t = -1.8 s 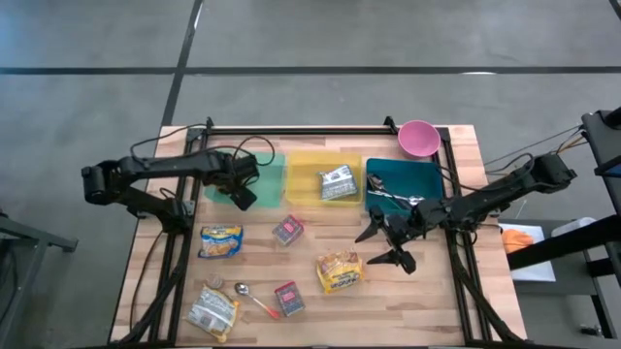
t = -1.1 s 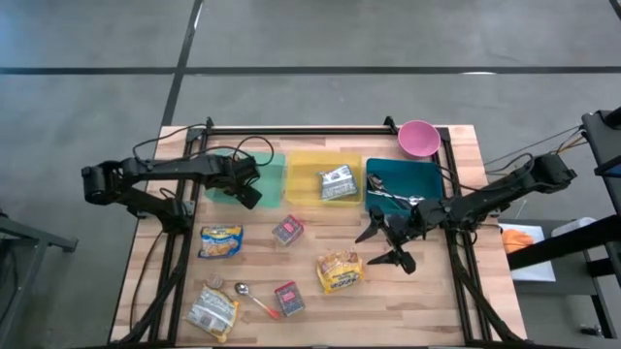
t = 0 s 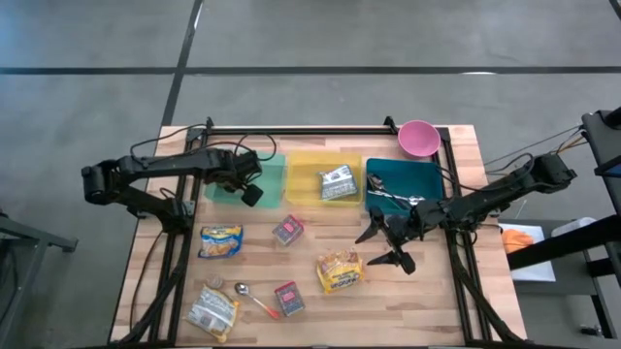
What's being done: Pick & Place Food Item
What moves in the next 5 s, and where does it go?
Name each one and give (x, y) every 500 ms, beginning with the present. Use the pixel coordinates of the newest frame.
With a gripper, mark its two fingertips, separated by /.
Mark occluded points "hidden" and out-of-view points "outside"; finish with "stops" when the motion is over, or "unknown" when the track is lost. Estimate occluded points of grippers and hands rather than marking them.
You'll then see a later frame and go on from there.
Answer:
blue snack bag: (220, 241) (220, 241) (220, 241) (220, 241) (220, 241) (220, 241) (220, 241) (221, 242) (225, 243) (245, 232) (279, 194)
robot's left gripper: (234, 182)/(250, 194) (235, 190)/(250, 205) (227, 237)/(233, 258) (224, 236)/(236, 255) (227, 239)/(234, 256) (229, 239)/(236, 254) (227, 236)/(233, 252) (228, 243)/(228, 245) (233, 246)/(233, 247) (250, 234)/(250, 235) (288, 190)/(289, 191)

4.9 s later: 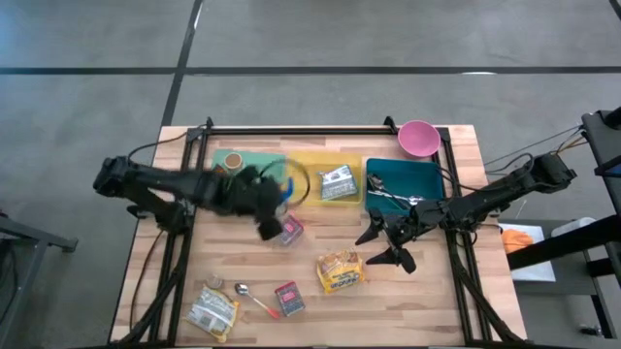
blue snack bag: (276, 197) (291, 183) (306, 169) (306, 165) (306, 168) (305, 170) stops
robot's left gripper: (279, 199)/(280, 200) (304, 172)/(305, 172) (315, 168)/(315, 168) (310, 162)/(310, 162) (310, 164)/(311, 165) (310, 165)/(310, 166) (303, 172)/(304, 174) (302, 174)/(309, 182) (306, 160)/(316, 170) (275, 177)/(283, 191) (268, 207)/(271, 225)

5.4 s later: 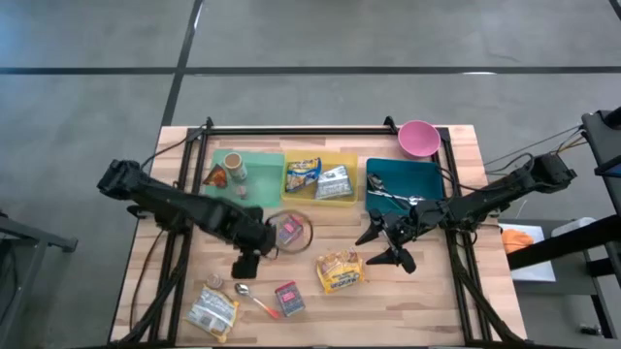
spoon with red handle: (255, 300) (255, 300) (255, 300) (255, 300) (255, 300) (255, 300) (258, 301) (273, 297) (290, 268) (300, 255) (306, 253)
robot's left gripper: (261, 241)/(259, 259) (254, 272)/(248, 290) (258, 282)/(252, 298) (256, 289)/(250, 301) (256, 289)/(250, 300) (253, 295)/(249, 301) (254, 298)/(253, 299) (273, 300)/(273, 301) (292, 260)/(292, 261) (301, 258)/(301, 259) (313, 252)/(314, 252)
robot's right gripper: (365, 263)/(355, 246) (365, 263)/(355, 246) (365, 263)/(355, 246) (365, 263)/(355, 246) (365, 263)/(355, 246) (365, 263)/(355, 246) (365, 263)/(355, 246) (365, 263)/(355, 246) (366, 263)/(355, 243) (355, 246)/(352, 224) (344, 253)/(343, 231)

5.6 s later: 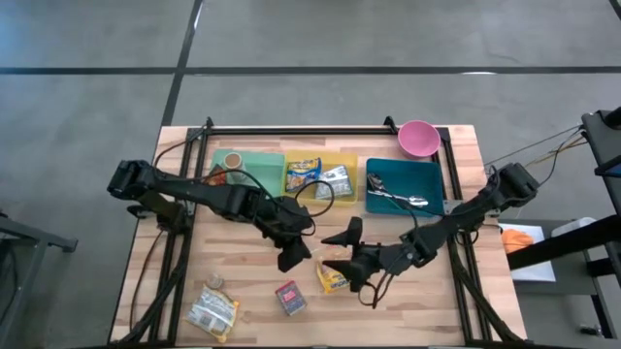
spoon with red handle: (312, 251) (313, 253) (313, 255) (316, 253) (327, 237) (358, 205) (382, 184) (387, 181) (388, 181) (388, 183) hidden
robot's left gripper: (310, 256)/(310, 257) (308, 257)/(309, 257) (307, 260)/(307, 261) (305, 259)/(306, 267) (289, 227)/(291, 239) (269, 212)/(273, 223) (276, 212)/(279, 224) (276, 208)/(276, 221) stops
robot's right gripper: (323, 261)/(321, 241) (323, 258)/(322, 245) (323, 252)/(323, 252) (324, 251)/(323, 251) (329, 236)/(329, 236) (357, 204)/(357, 204) (396, 192)/(396, 192) (404, 196)/(404, 196) (398, 194)/(398, 194) (397, 194)/(397, 194) (394, 199)/(394, 199)

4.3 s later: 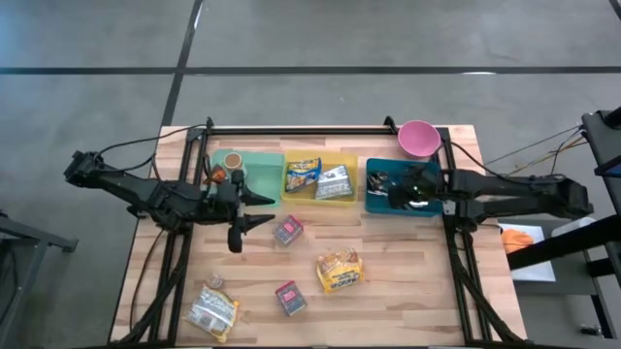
robot's left gripper: (275, 202)/(276, 216) (275, 203)/(276, 217) (275, 203)/(275, 218) (275, 205)/(275, 218) (275, 205)/(275, 219) (271, 209)/(272, 222) (256, 242)/(255, 254) (222, 254)/(222, 266) (213, 268)/(212, 275) (216, 262)/(217, 274) (217, 268)/(221, 286)
robot's right gripper: (399, 193)/(399, 193) (395, 198)/(395, 198) (389, 198)/(389, 198) (390, 199)/(390, 199) (387, 201)/(394, 199) (382, 203)/(394, 199) (387, 203)/(397, 198) (379, 206)/(388, 198) (370, 207)/(377, 197) (372, 210)/(380, 201) (372, 211)/(380, 202)

